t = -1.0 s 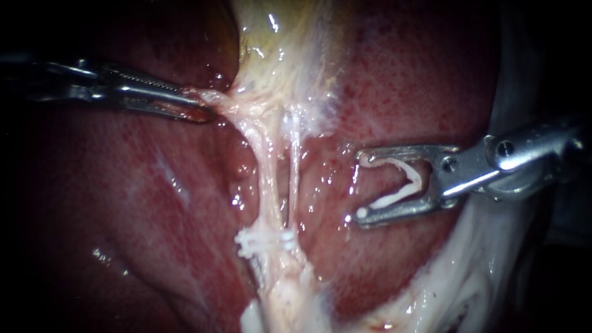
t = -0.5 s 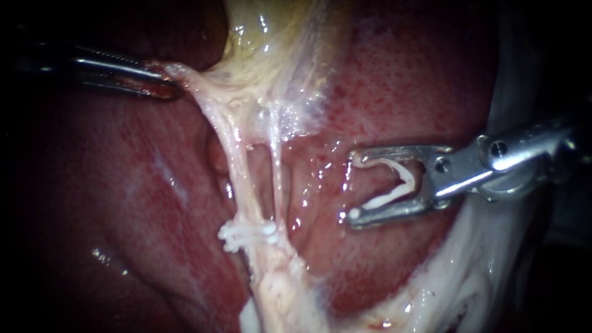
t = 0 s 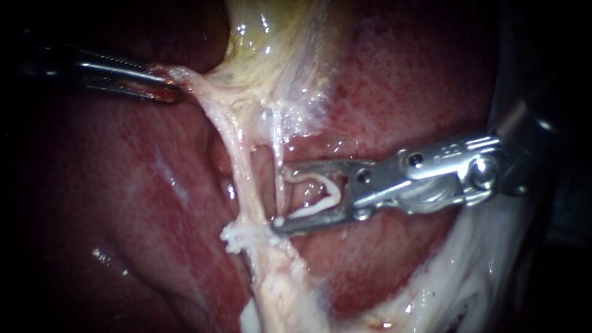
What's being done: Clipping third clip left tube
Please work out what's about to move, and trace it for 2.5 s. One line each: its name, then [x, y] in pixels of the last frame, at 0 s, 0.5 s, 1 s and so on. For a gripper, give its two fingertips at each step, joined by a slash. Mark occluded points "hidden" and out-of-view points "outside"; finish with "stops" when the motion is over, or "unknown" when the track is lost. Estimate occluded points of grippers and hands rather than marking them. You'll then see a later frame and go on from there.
white surgical clip: [312, 194] [286, 197] [259, 199] [234, 199] [230, 191] [227, 185]
right gripper: [282, 170]/[273, 227] [262, 177]/[250, 225] [239, 182]/[220, 226] [212, 187]/[192, 224] [198, 185]/[187, 209] [186, 184]/[183, 198]

